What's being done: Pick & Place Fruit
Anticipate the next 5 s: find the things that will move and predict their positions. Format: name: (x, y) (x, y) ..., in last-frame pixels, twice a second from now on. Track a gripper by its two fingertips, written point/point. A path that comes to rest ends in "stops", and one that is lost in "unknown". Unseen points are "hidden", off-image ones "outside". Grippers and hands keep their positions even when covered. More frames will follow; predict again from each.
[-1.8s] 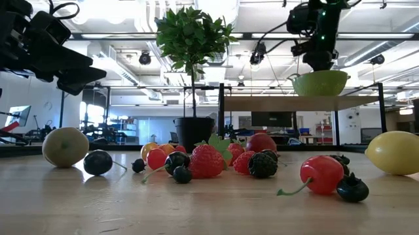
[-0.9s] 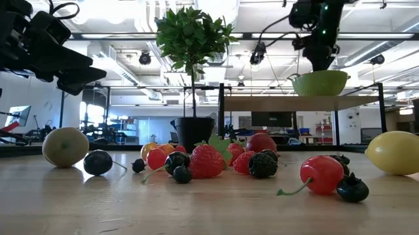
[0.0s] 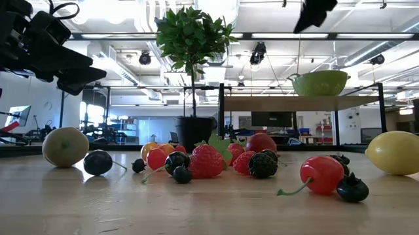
small dark blueberry: (344, 161) (344, 161) (344, 161) (344, 161) (344, 161) (344, 161) (344, 161) (345, 161) (340, 145) (320, 86) (308, 47)
robot's right gripper: (295, 33)/(295, 34) (294, 31)/(294, 31) (323, 75)/(322, 75) (340, 98)/(335, 99) (352, 138)/(336, 136) (353, 160)/(335, 156) (350, 168)/(339, 164) (345, 166)/(343, 166) (343, 163)/(340, 162) (318, 85)/(316, 85) (304, 43)/(305, 43)

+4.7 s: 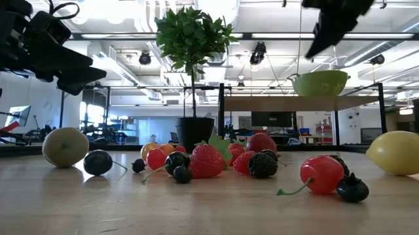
small dark blueberry: (309, 54) (307, 42) hidden hidden hidden hidden hidden hidden hidden hidden hidden
robot's right gripper: (308, 57)/(308, 58) (305, 45)/(305, 46) (317, 71)/(318, 71) (330, 82)/(331, 82) (331, 82)/(334, 81) (329, 82)/(334, 81) (312, 62)/(316, 63) (299, 26)/(300, 30) (297, 12)/(295, 17) (286, 3)/(284, 7) (294, 47)/(290, 49)

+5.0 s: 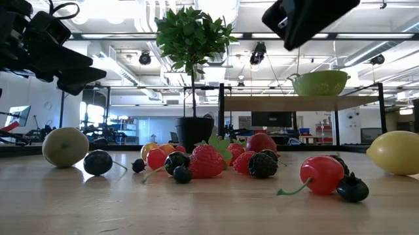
robot's right gripper: (294, 47)/(290, 49) (316, 77)/(311, 78) (330, 95)/(306, 96) (347, 163)/(302, 153) (346, 190)/(311, 180) (337, 182)/(321, 178) (334, 180)/(322, 177) (324, 124)/(321, 124) (307, 93)/(306, 93) (330, 133)/(312, 134) (342, 159)/(319, 157)

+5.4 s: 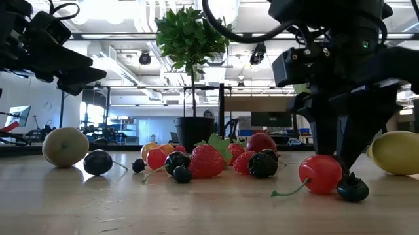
robot's right gripper: (341, 169)/(324, 166) (334, 171)/(327, 169) (333, 170)/(327, 169) (311, 114)/(308, 114) (290, 61)/(290, 61) (305, 72)/(306, 72) (315, 84)/(316, 84) (314, 84)/(318, 84) (304, 71)/(309, 72) (285, 49)/(286, 52) outside/(268, 3)

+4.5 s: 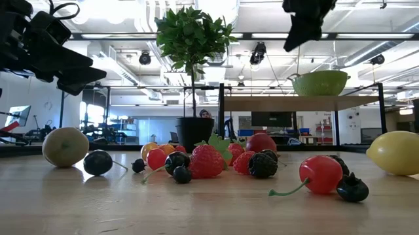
robot's right gripper: (285, 49)/(286, 52) outside/(268, 3) outside outside (301, 38)/(264, 41) (350, 111)/(284, 104) (378, 184)/(296, 167) (359, 184)/(307, 173) (344, 181)/(320, 176) (351, 183)/(315, 175) (376, 186)/(314, 175)

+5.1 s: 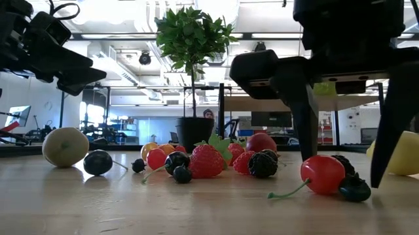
blackberry: (338, 170) (338, 170) (349, 170) (352, 170) (353, 169) (352, 168) (345, 152) (313, 76) (293, 48) (305, 56) hidden
robot's right gripper: (373, 185)/(315, 175) (347, 179)/(330, 176) (344, 181)/(340, 180) (373, 183)/(329, 176) (380, 184)/(337, 178) (369, 183)/(337, 177) (365, 173)/(340, 169) (313, 81)/(300, 80) (289, 47)/(287, 49) (304, 65)/(307, 65) (316, 85)/(318, 85)

